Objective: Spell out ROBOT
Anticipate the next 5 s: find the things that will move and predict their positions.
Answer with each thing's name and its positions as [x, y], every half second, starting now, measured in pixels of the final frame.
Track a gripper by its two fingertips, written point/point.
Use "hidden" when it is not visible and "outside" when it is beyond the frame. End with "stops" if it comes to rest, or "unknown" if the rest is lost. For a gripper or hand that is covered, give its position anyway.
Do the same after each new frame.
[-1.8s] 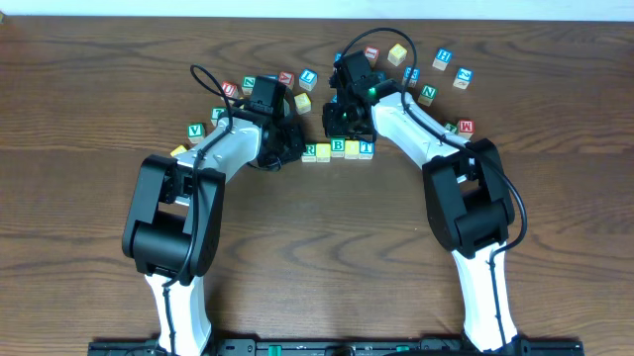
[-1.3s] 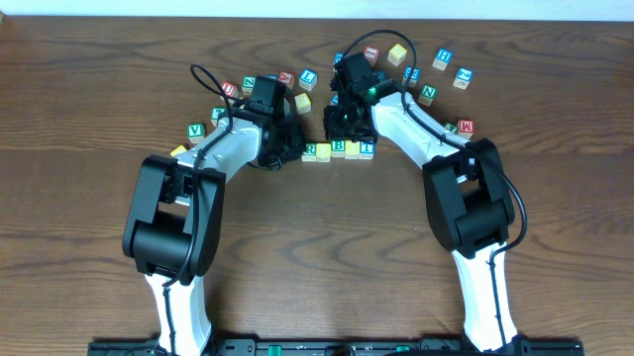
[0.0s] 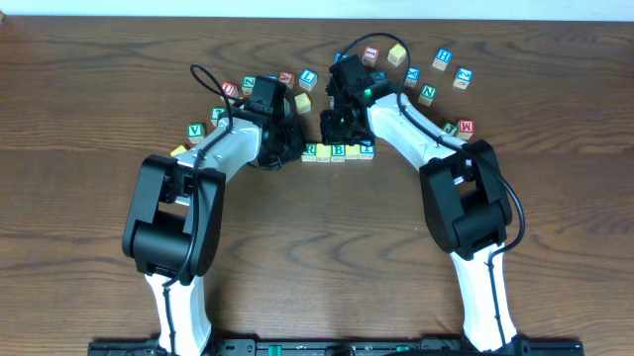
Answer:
robot's right gripper: [330, 136]/[330, 136] [330, 136]/[330, 136] [330, 125]/[332, 125] [351, 128]/[351, 128] [347, 132]/[347, 132] [348, 135]/[348, 135] [348, 137]/[348, 137] [346, 133]/[346, 133] [360, 129]/[360, 129] [362, 133]/[362, 133] [363, 135]/[363, 135]

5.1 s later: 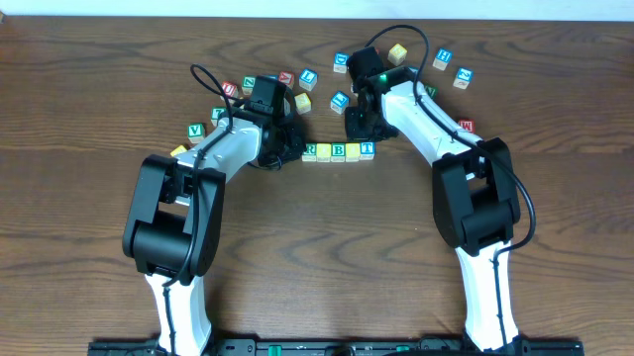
robot's right gripper: [363, 135]/[363, 135] [358, 136]/[358, 136] [372, 125]/[372, 125] [381, 140]/[381, 140] [379, 144]/[379, 144] [378, 149]/[378, 149] [377, 149]/[377, 149] [376, 149]/[377, 149] [376, 146]/[378, 146] [376, 152]/[378, 152] [377, 152]/[378, 152]

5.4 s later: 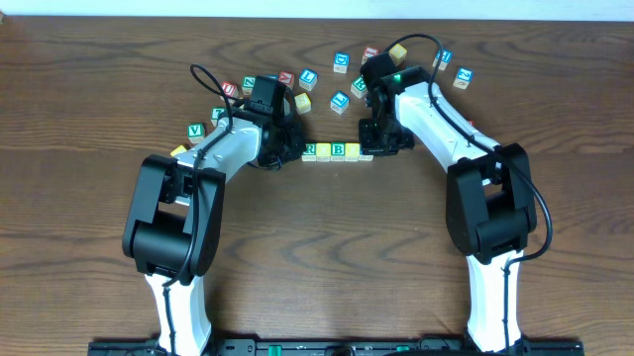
robot's right gripper: [378, 153]/[378, 153] [385, 145]/[385, 145] [376, 122]/[376, 122] [369, 132]/[369, 132] [366, 134]/[366, 134] [365, 135]/[365, 135] [364, 136]/[364, 136] [361, 137]/[361, 137] [376, 129]/[376, 129] [381, 149]/[381, 149] [377, 150]/[377, 150]

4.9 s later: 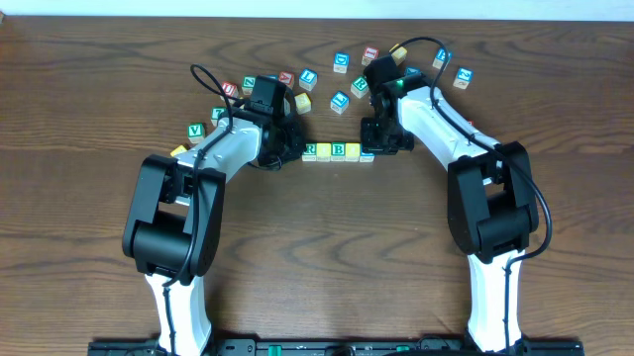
robot's left gripper: [304, 141]/[305, 141] [304, 141]/[305, 141] [304, 141]/[305, 141] [289, 143]/[290, 142] [207, 90]/[211, 89] [160, 108]/[204, 87] stops
robot's right gripper: [378, 150]/[378, 150] [376, 151]/[376, 151] [381, 150]/[381, 150] [406, 147]/[406, 147] [442, 101]/[447, 102] [444, 96]/[500, 100] [445, 98]/[501, 102] [452, 81]/[511, 79] [478, 120]/[543, 117] [465, 182]/[525, 179] [453, 203]/[506, 201]

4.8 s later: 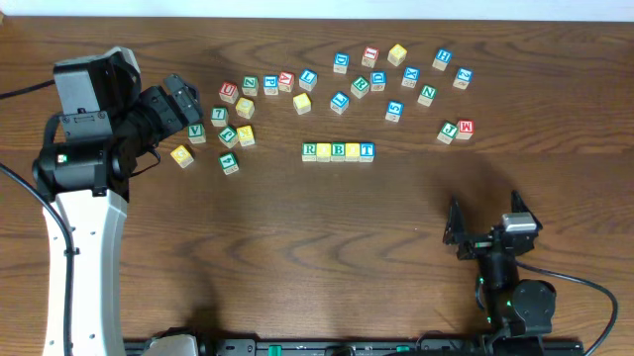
robot's left gripper: [159, 108]/[205, 87] [159, 108]/[205, 87] [159, 108]/[205, 87] [159, 111]/[205, 91] [153, 139]/[210, 141] [169, 191]/[223, 194] [166, 200]/[220, 201] stops

